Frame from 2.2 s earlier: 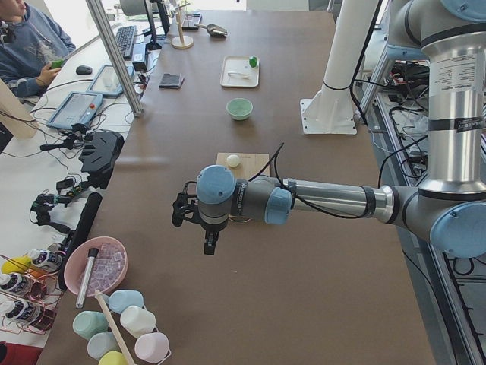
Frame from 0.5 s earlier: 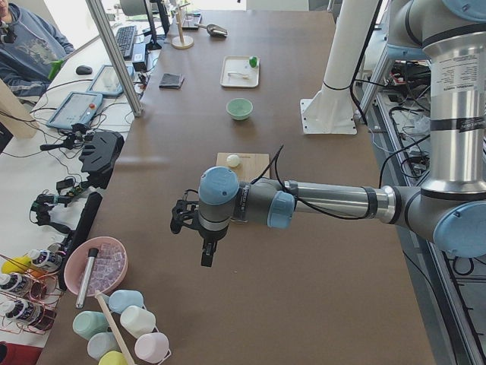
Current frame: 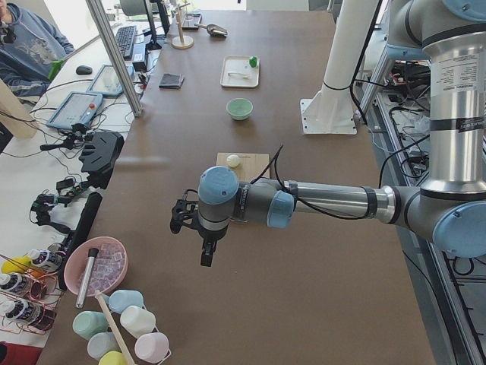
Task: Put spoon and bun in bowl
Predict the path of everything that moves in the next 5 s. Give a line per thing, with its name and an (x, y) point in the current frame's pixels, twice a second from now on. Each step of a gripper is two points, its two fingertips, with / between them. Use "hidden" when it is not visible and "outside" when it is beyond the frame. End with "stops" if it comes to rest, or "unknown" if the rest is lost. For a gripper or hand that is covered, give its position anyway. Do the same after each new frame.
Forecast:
white spoon: (239, 74) (239, 74) (239, 74) (239, 74) (239, 74) (239, 74) (239, 74) (239, 74) (236, 76) (231, 87) hidden
left gripper: (206, 266)/(207, 261) (206, 246)/(207, 241) (205, 226)/(207, 222) (206, 205)/(207, 201) (210, 180)/(211, 176) (211, 171)/(212, 167) (211, 171)/(211, 167) (210, 171)/(211, 167) (210, 170)/(211, 167) (211, 169)/(211, 166) (218, 164)/(219, 160)
right gripper: outside outside outside (233, 30)/(234, 27) (232, 53)/(233, 50) (233, 65)/(233, 62) (234, 70)/(235, 67) (235, 75)/(236, 72) (231, 76)/(232, 74) (226, 87)/(226, 84) (226, 82)/(232, 78)

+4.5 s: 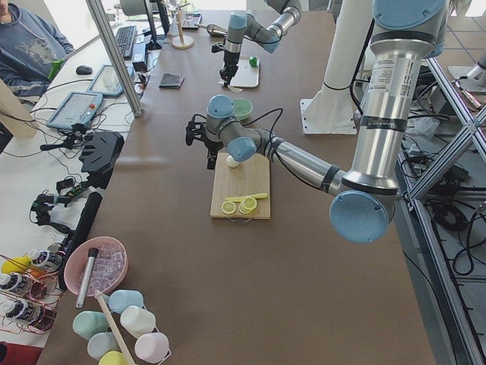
white spoon: (231, 87) hidden hidden hidden (233, 105) (233, 105) (233, 105) (233, 105) hidden hidden hidden
white bun: (233, 160) (233, 160) (233, 160) (233, 154) (232, 148) (235, 138) (239, 125) (243, 113) hidden hidden hidden
left gripper: (210, 170)/(211, 166) (218, 164)/(219, 161) (225, 159)/(227, 155) (230, 155)/(230, 150) (235, 151)/(233, 144) (237, 140)/(236, 134) (237, 125)/(237, 121) (238, 111)/(238, 107) (216, 140)/(218, 136) (206, 174)/(208, 170) (199, 209)/(201, 204)
right gripper: (226, 87)/(226, 84) (226, 82)/(231, 78) (226, 78)/(236, 73) (225, 70)/(235, 66) (225, 62)/(235, 58) (225, 53)/(234, 50) (225, 44)/(233, 41) (226, 34)/(232, 32) (226, 26)/(228, 24) (227, 20)/(227, 18) (227, 13)/(228, 11)

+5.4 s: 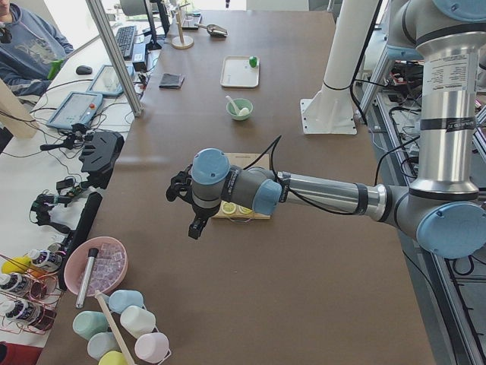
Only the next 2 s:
left gripper: (193, 239)/(195, 233) (190, 244)/(192, 239) (188, 249)/(189, 244) (198, 250)/(200, 245) (207, 250)/(208, 245)

